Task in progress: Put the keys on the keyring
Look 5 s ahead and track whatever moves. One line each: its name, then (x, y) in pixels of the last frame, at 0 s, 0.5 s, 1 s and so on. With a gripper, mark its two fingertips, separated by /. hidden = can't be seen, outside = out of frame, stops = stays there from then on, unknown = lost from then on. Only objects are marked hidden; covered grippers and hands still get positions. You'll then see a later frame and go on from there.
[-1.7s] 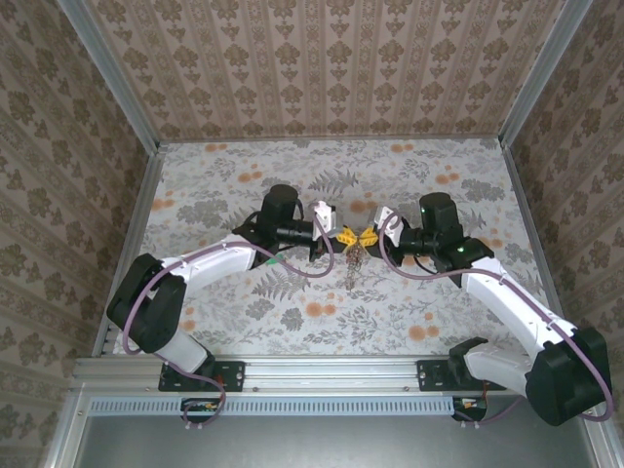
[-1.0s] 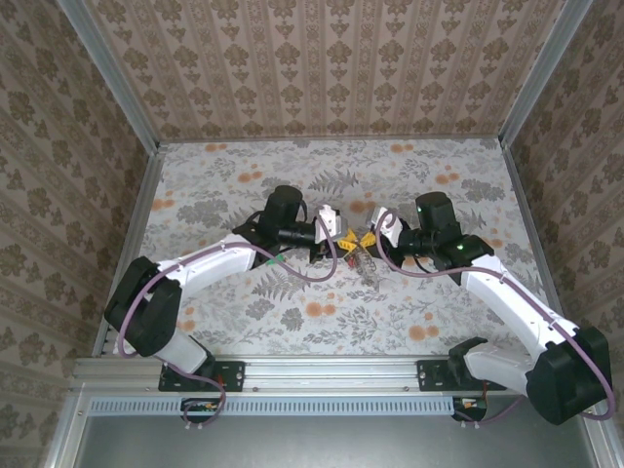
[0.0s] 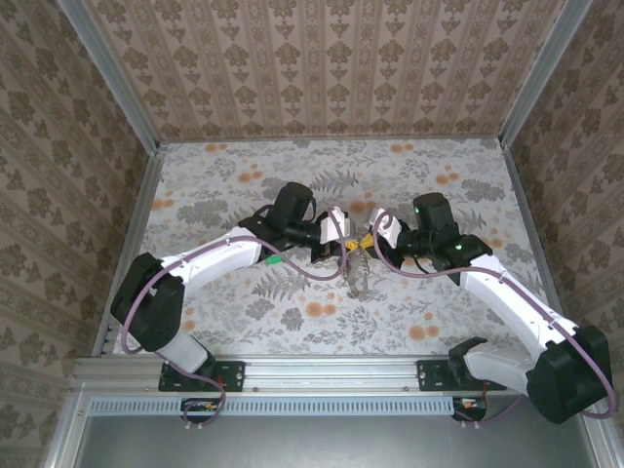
metal keyring plate with tagged keys: (357, 268) (358, 268) (359, 267) (359, 268) (360, 269) (360, 270) (358, 271) (351, 281) (345, 291) (354, 304) (358, 305)
robot's left gripper: (356, 247)/(356, 247) (357, 249)/(357, 249) (356, 249)/(356, 249) (355, 250)/(355, 250) (355, 249)/(355, 249) (356, 249)/(356, 249) (354, 249)/(354, 249) (334, 242)/(334, 242) (357, 258)/(357, 258) (381, 282)/(379, 286) (359, 276)/(360, 284)
robot's right gripper: (362, 245)/(362, 244) (367, 249)/(368, 247) (370, 246)/(373, 240) (366, 245)/(369, 237) (364, 244)/(365, 243) (365, 249)/(367, 243) (358, 247)/(360, 243) (379, 228)/(388, 222) (408, 237)/(420, 240) (409, 252)/(421, 257) (374, 270)/(391, 270)

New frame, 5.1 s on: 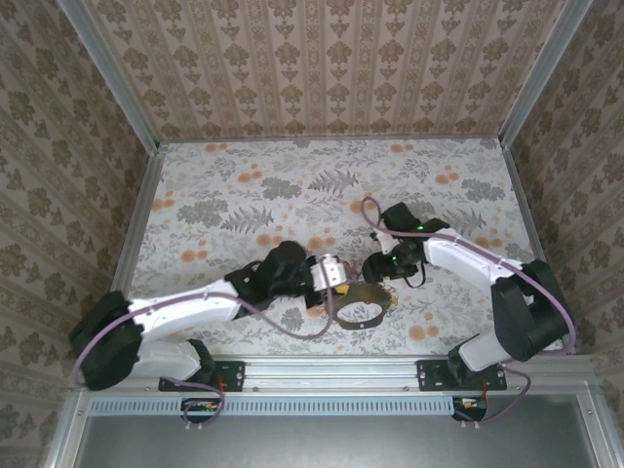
metal keyring plate with tagged keys: (358, 305) (357, 305) (356, 294) (347, 259) (346, 259) (346, 258) (347, 256) (347, 247) (347, 232) (345, 223) (332, 192)
robot's left gripper: (344, 276)/(347, 286) (282, 250)/(296, 264) (273, 247)/(289, 262) (275, 245)/(295, 251) (307, 244)/(322, 242) (319, 252)/(330, 249) (321, 252)/(331, 248) (317, 236)/(329, 233) (327, 224)/(335, 219) (331, 211)/(331, 211) (309, 175)/(309, 175)
robot's right gripper: (368, 278)/(388, 274) (353, 301)/(380, 282) (353, 289)/(381, 275) (355, 263)/(381, 272) (363, 260)/(380, 267) (358, 262)/(370, 267) (359, 261)/(362, 263) (365, 247)/(367, 249) (363, 237)/(364, 238) (363, 230)/(365, 233) (389, 207)/(414, 208)

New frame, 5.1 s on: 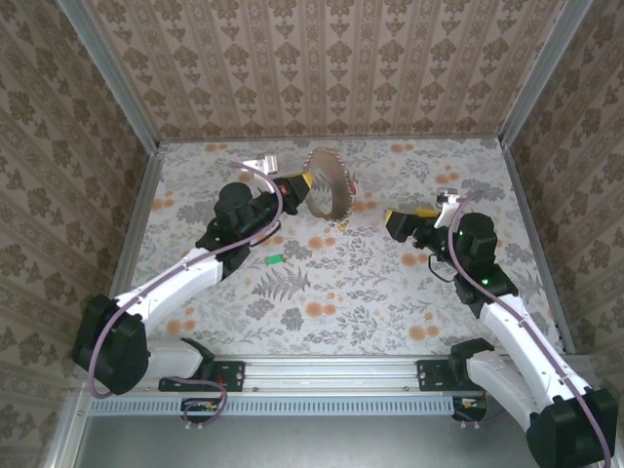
metal keyring plate with tagged keys: (329, 184) (329, 175) (329, 169) (329, 166) (329, 165) (329, 164) (329, 164) (329, 164) (329, 163) (327, 166) (325, 180)
robot's left gripper: (308, 175)/(308, 175) (303, 165)/(303, 165) (302, 161)/(302, 161) (302, 160)/(302, 160) (303, 160)/(303, 160) (302, 159)/(302, 159) (303, 159)/(303, 159) (304, 159)/(304, 159) (302, 158)/(302, 158) (303, 158)/(303, 158) (298, 171)/(298, 170)
robot's right gripper: (388, 211)/(413, 211) (345, 243)/(354, 234) (333, 230)/(341, 223) (342, 215)/(349, 210) (338, 212)/(343, 208) (339, 209)/(345, 205) (341, 207)/(346, 204) (337, 207)/(344, 202) (332, 206)/(339, 201) (338, 201)/(339, 200) (340, 208)/(341, 208)

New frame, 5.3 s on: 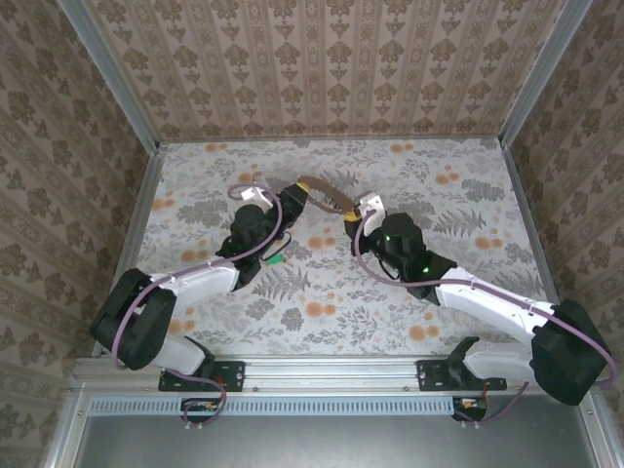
metal keyring plate with tagged keys: (326, 196) (349, 231) (361, 255) (355, 265) (349, 275) stops
robot's left gripper: (303, 190)/(305, 186) (311, 219)/(316, 211) (306, 214)/(314, 210) (316, 234)/(320, 242) (334, 249)/(335, 260) (342, 256)/(343, 267) (346, 262)/(346, 262) (347, 261)/(347, 261) (346, 255)/(346, 255) (346, 254)/(346, 257) (347, 256)/(348, 262)
robot's right gripper: (347, 216)/(347, 215) (364, 222)/(365, 222) (362, 235)/(363, 234) (353, 256)/(353, 255) (350, 264)/(350, 263) (349, 264)/(349, 263) (349, 264)/(349, 263) (350, 266)/(350, 260) (349, 258)/(350, 255) stops

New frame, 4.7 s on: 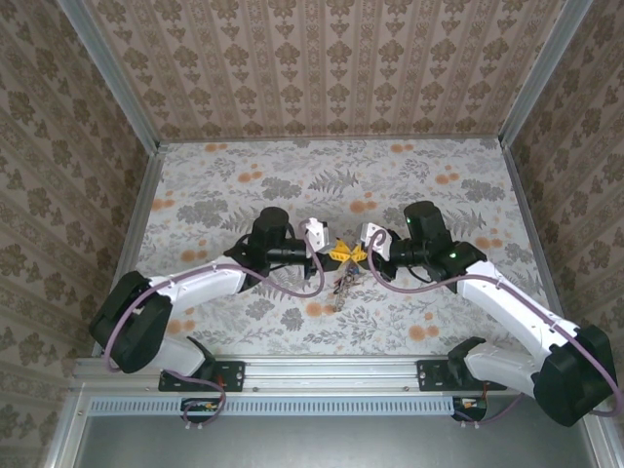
metal keyring plate with tagged keys: (346, 277) (347, 277) (348, 279) (348, 278) (348, 274) (336, 259) (313, 228) (285, 198) (270, 185) stops
robot's left gripper: (349, 253)/(349, 258) (347, 256)/(348, 262) (348, 256)/(348, 262) (349, 258)/(349, 259) (349, 255)/(349, 255) (334, 234)/(334, 234) (311, 207)/(311, 207) (276, 171)/(276, 171) (256, 163)/(256, 163) stops
robot's right gripper: (352, 257)/(352, 256) (352, 257)/(352, 256) (352, 259)/(352, 258) (351, 259)/(352, 258) (352, 258)/(353, 253) (354, 251)/(356, 242) (331, 262)/(333, 254) (286, 281)/(288, 275) (274, 257)/(281, 251) (280, 255)/(284, 253) (280, 255)/(281, 255)

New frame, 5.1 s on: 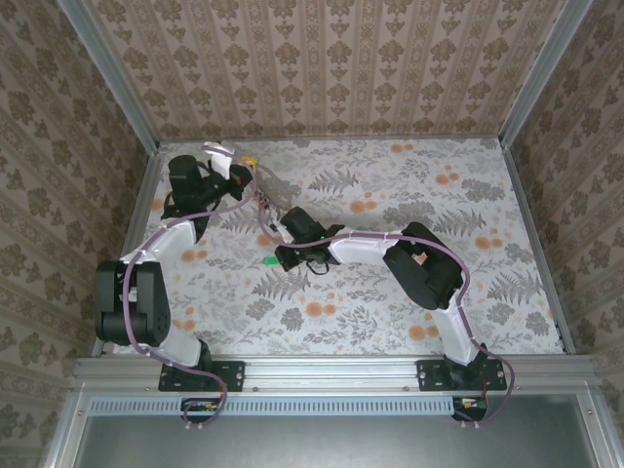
metal keyring plate with tagged keys: (267, 188) (294, 214) (321, 240) (331, 255) (337, 267) (342, 280) (342, 280) (342, 281) (342, 278) (344, 275) (347, 274)
key with green tag: (276, 260) (321, 265) (366, 269) (379, 272) (383, 275) (387, 278) (387, 277) (387, 277) (385, 270) (376, 262) (363, 260)
robot's left gripper: (254, 162)/(254, 162) (262, 165)/(262, 165) (309, 208)/(309, 208) (338, 255)/(338, 255) (342, 260)/(342, 260) (342, 259)/(342, 259) (344, 260)/(344, 260) (344, 260)/(344, 260) (344, 257)/(344, 257) (345, 248)/(345, 248) (348, 250)/(348, 250)
robot's right gripper: (280, 255)/(281, 255) (311, 269)/(311, 269) (372, 266)/(373, 266) (394, 272)/(395, 272) (392, 279)/(396, 279) (393, 283)/(396, 283) (392, 281)/(395, 282) (393, 280)/(393, 280) (389, 262)/(390, 262) (378, 259)/(379, 258) (360, 259)/(360, 258)

